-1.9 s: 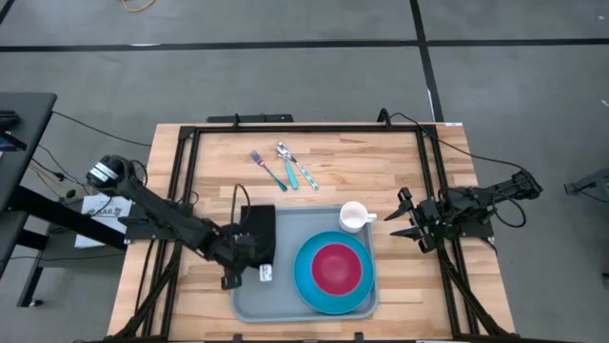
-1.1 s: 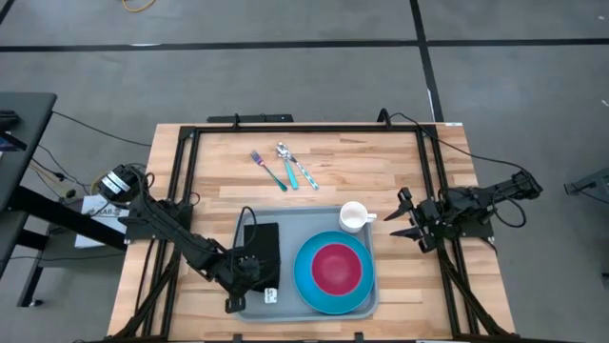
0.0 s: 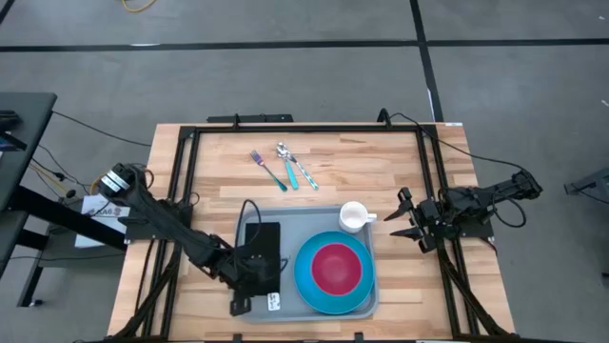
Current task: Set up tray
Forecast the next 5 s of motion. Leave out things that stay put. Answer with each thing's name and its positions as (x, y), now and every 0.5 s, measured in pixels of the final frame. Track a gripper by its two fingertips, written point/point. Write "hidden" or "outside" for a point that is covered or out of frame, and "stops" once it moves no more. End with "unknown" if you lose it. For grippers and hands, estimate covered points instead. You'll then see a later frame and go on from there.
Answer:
iridescent fork: (268, 171) (268, 171) (268, 171) (268, 171) (268, 171) (268, 171) (266, 172) (267, 173) (263, 200) (259, 227) (256, 248)
robot's left gripper: (257, 289)/(257, 296) (286, 199)/(291, 203) (277, 172)/(283, 170) (270, 168)/(275, 165) (267, 172)/(272, 169) (267, 175)/(272, 172) (268, 173)/(268, 172) (268, 174)/(269, 174) (268, 167)/(268, 167) (269, 215)/(269, 215) (254, 251)/(254, 251)

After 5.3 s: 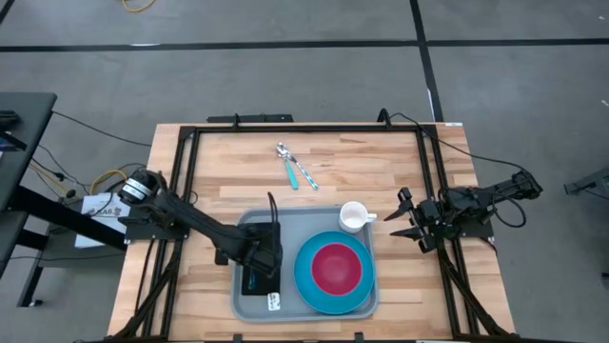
robot's left gripper: (253, 258)/(253, 258) (251, 258)/(251, 258) (250, 258)/(253, 258) (252, 256)/(257, 256) (273, 203)/(277, 203) (284, 150)/(287, 149) (285, 166)/(292, 165) (286, 171)/(292, 170) stops

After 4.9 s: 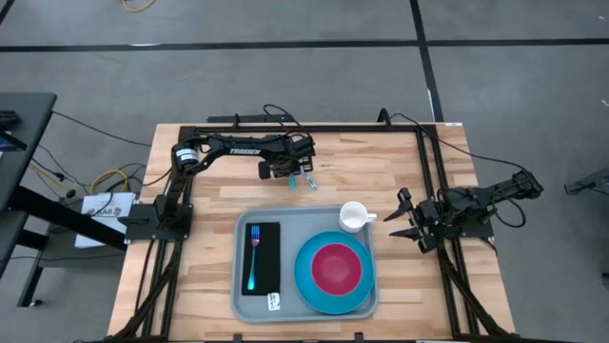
teal-handled spoon: (287, 167) (287, 167) (286, 172) (281, 192) (268, 228) (261, 252) (261, 256) stops
robot's left gripper: (289, 174)/(294, 174) (288, 175)/(291, 175) (280, 170)/(283, 170) (283, 216)/(286, 216) (256, 262)/(259, 262) (259, 259)/(262, 259) (262, 260)/(264, 260) (263, 266)/(267, 266) (260, 267)/(269, 268) (256, 259)/(265, 259) (294, 203)/(301, 201)

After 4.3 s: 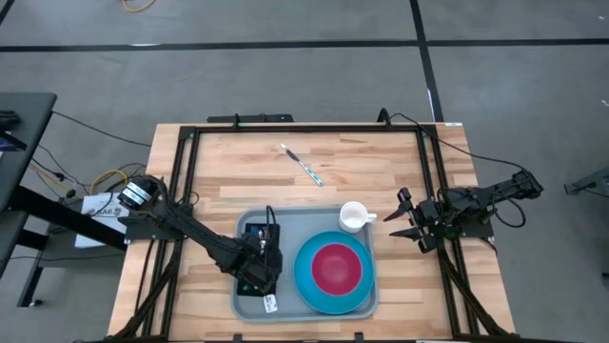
robot's left gripper: (257, 264)/(266, 265) (277, 232)/(285, 231) (296, 171)/(301, 168) (320, 164)/(325, 166) (304, 157)/(303, 165) (310, 162)/(306, 168) (315, 170)/(311, 175) (322, 173)/(317, 178) (320, 171)/(317, 177) (329, 148)/(328, 155) (335, 141)/(338, 148)

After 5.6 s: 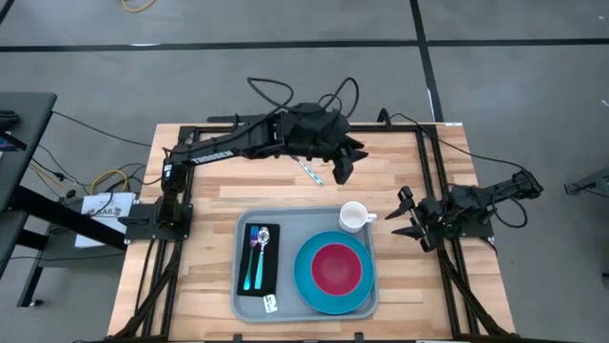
robot's left gripper: (364, 147)/(367, 155) (367, 149)/(370, 159) (350, 155)/(352, 165) (287, 128)/(288, 141) (253, 147)/(252, 158) (204, 154)/(202, 163) (214, 171)/(212, 179) (217, 173)/(215, 179) (225, 188)/(225, 195) (227, 196)/(226, 205) (230, 197)/(228, 205)
robot's right gripper: (391, 233)/(385, 220) (393, 217)/(388, 204) (391, 211)/(388, 199) (390, 197)/(389, 186) (385, 182)/(385, 172) (360, 168)/(363, 160) (302, 155)/(306, 147) (289, 154)/(293, 146) (290, 150)/(294, 143) (281, 154)/(286, 150) (293, 141)/(299, 138)

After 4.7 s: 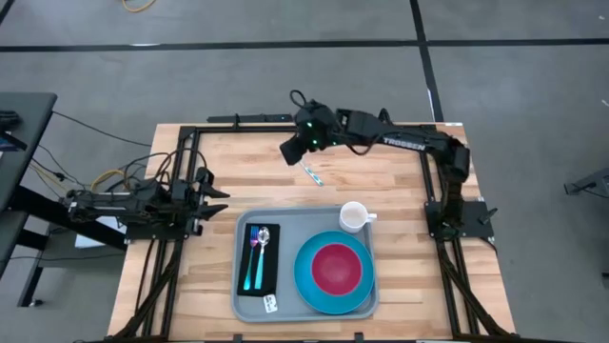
robot's left gripper: (228, 196)/(227, 205) (231, 197)/(229, 206) (232, 201)/(230, 210) (237, 209)/(235, 217) stops
robot's right gripper: (287, 148)/(292, 144) (297, 144)/(303, 141) (302, 159)/(307, 156) (304, 163)/(310, 160) (306, 171)/(312, 167) (312, 181)/(317, 176) (306, 179)/(315, 170) (310, 180)/(317, 173) (313, 186)/(319, 180) (315, 186)/(316, 185) (304, 188)/(306, 187)

